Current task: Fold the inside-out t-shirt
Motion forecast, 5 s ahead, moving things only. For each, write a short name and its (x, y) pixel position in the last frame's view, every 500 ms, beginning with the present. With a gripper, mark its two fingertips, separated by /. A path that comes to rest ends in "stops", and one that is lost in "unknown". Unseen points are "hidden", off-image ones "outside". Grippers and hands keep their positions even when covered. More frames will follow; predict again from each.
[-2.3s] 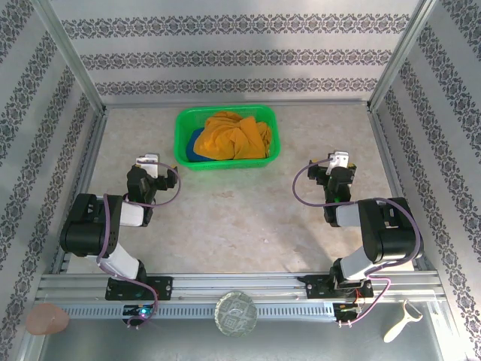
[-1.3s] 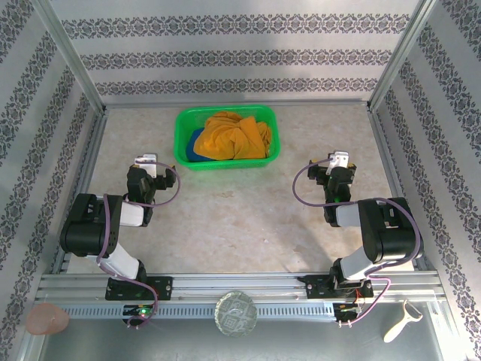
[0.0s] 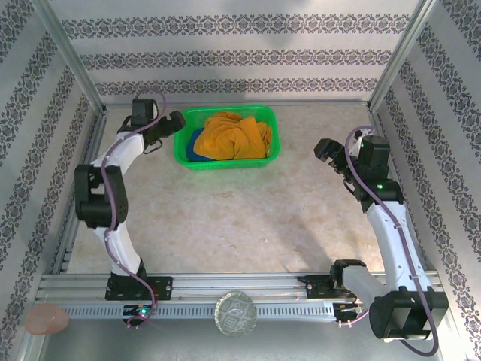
green plastic basket: (227, 138) (276, 138) (298, 141) (304, 138) (328, 136) (333, 136) (339, 134) (356, 135) (360, 135) stops
orange t-shirt: (234, 138) (279, 140) (298, 142) (301, 141) (325, 137) (334, 136) (339, 136) (357, 138) stops
blue garment: (214, 143) (261, 140) (281, 141) (289, 140) hidden hidden (333, 133) (350, 135) (354, 135) stops
robot's left gripper: (160, 133)/(180, 122) (227, 113)/(247, 108) (218, 142)/(241, 133) (249, 140)/(270, 132) (275, 128)/(294, 120) (223, 105)/(244, 93) (192, 148)/(212, 134) (184, 157)/(205, 143) (183, 160)/(204, 145) (184, 162)/(205, 148) (186, 167)/(206, 153)
robot's right gripper: (320, 145)/(339, 158) (326, 159)/(347, 173) (326, 145)/(346, 158) (331, 144)/(351, 159) (334, 150)/(351, 165) (267, 146)/(285, 153) (259, 130)/(276, 135) (295, 110)/(309, 122) (293, 105)/(308, 117) (334, 145)/(351, 161) (319, 148)/(335, 165)

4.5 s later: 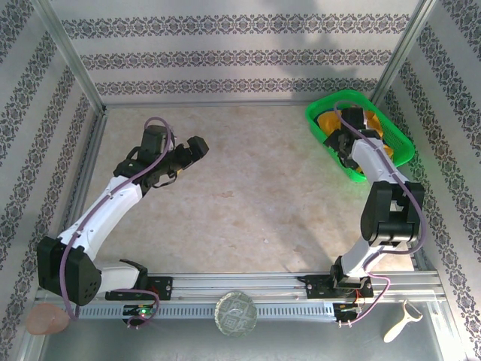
orange t-shirt: (357, 138) (357, 138) (358, 138) (358, 138) (360, 138) (362, 138) (359, 134) (352, 124) (346, 114) (319, 112) (280, 117)
robot's left gripper: (184, 162)/(205, 148) (186, 167)/(206, 153) (186, 167)/(206, 153) (188, 171)/(208, 157) (191, 173)/(211, 159) (192, 170)/(212, 156) (189, 165)/(209, 152) (194, 169)/(213, 157) (198, 172)/(216, 160) (198, 160)/(216, 150) (192, 157)/(208, 147)
robot's right gripper: (334, 144)/(351, 160) (320, 148)/(335, 165) (295, 124)/(310, 136) (292, 131)/(301, 135) (302, 116)/(312, 120) (301, 106)/(314, 112) (334, 83)/(356, 101) (368, 132)/(385, 151) (360, 121)/(361, 121) (329, 48)/(329, 49) (258, 76)/(258, 76)

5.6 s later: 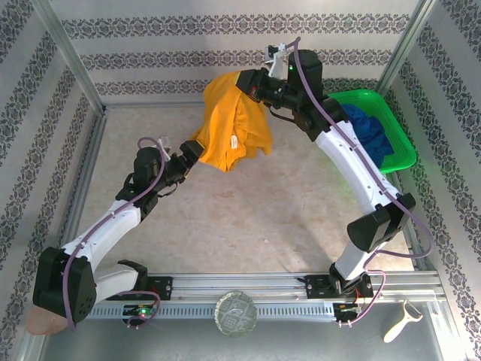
orange t-shirt: (234, 122) (230, 135) (230, 153) (240, 148) (251, 143) (261, 136) (268, 126) (273, 127) (273, 124) (247, 113) (225, 110)
robot's left gripper: (192, 162)/(203, 146) (202, 125)/(202, 124) (204, 134)/(205, 134) (217, 137)/(217, 137) (213, 134)/(214, 133) (184, 134)/(198, 118) (204, 172)/(220, 158) (227, 171)/(241, 158) (241, 157)/(241, 157) (157, 58)/(157, 58) (131, 70)/(131, 70)
robot's right gripper: (234, 80)/(234, 80) (239, 88)/(242, 91) (239, 147)/(256, 156) (211, 172)/(229, 173) (226, 160)/(227, 160) (275, 64)/(276, 65) (280, 50)/(280, 50) (281, 50)/(281, 50) (301, 51)/(302, 51) (305, 47)/(305, 48) (310, 105)/(314, 111)

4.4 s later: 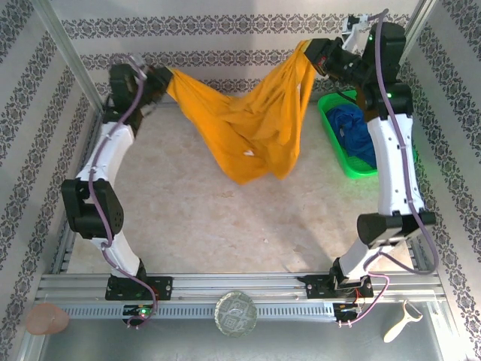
orange t-shirt: (253, 117) (227, 98) (219, 161) (218, 163) (218, 163) (218, 163) (218, 163) (222, 160) (240, 148) (257, 136) (263, 131)
robot's left gripper: (173, 73)/(173, 73) (121, 52)/(121, 52) (170, 186)/(170, 186) (169, 200)/(169, 200) (169, 198)/(169, 198) (169, 198)/(169, 198) (169, 197)/(169, 197) (169, 194)/(169, 194) (152, 136)/(152, 136) (124, 81)/(124, 81) (129, 72)/(129, 72)
robot's right gripper: (305, 48)/(305, 48) (312, 84)/(312, 84) (285, 170)/(302, 178) (232, 168)/(252, 169) (231, 167)/(242, 169) (236, 152)/(246, 154) (224, 163)/(235, 166) (247, 151)/(247, 151) (317, 93)/(317, 93) (397, 59)/(398, 59) (373, 27)/(373, 28)

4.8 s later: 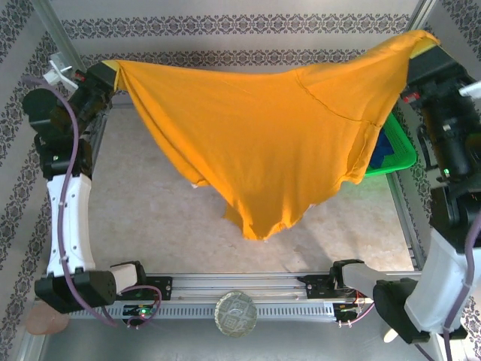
orange t-shirt: (268, 129) (257, 135) (247, 140) (239, 149) (241, 166) (240, 166) (238, 167) (229, 175) (228, 183) stops
robot's left gripper: (116, 64)/(116, 64) (131, 59)/(131, 59) (118, 47)/(118, 47) (181, 207)/(181, 207) (169, 218)/(178, 204) (189, 156)/(205, 143) (204, 147)/(222, 137) (182, 179)/(197, 165) (176, 168)/(194, 153) (155, 214)/(174, 203) (166, 203)/(166, 203)
robot's right gripper: (422, 40)/(422, 40) (326, 24)/(326, 25) (340, 48)/(340, 49) (312, 205)/(312, 205) (326, 202)/(336, 215) (304, 187)/(314, 197) (281, 187)/(290, 198) (275, 152)/(282, 165) (272, 136)/(284, 144) (258, 213)/(274, 212) (247, 238)/(264, 234)

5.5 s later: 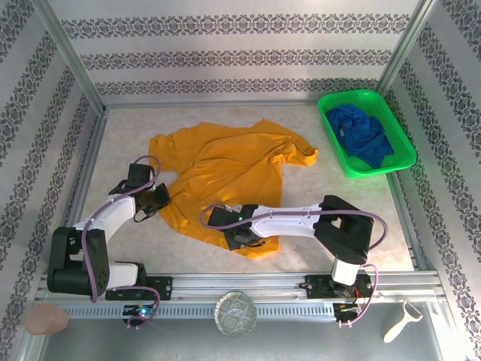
orange t-shirt: (228, 183) (231, 174) (232, 176) (234, 178) (235, 179) (246, 185) (271, 202) (277, 203) (277, 203) (271, 185) (245, 112)
robot's left gripper: (168, 201)/(168, 201) (167, 195)/(167, 194) (166, 215)/(179, 206) (174, 227)/(180, 223) (184, 212)/(184, 212) (182, 196)/(182, 196) (145, 110)/(145, 110) (213, 198)/(224, 193) (254, 185)/(269, 181) (270, 181)/(270, 181) (188, 48)/(188, 48)
robot's right gripper: (235, 241)/(247, 237) (244, 219)/(244, 219) (276, 235)/(278, 235) (268, 232)/(284, 232) (263, 230)/(276, 228) (274, 205)/(274, 205) (306, 149)/(307, 149) (308, 211)/(308, 211) (312, 211)/(312, 212) (314, 200)/(314, 200) (318, 96)/(318, 97)

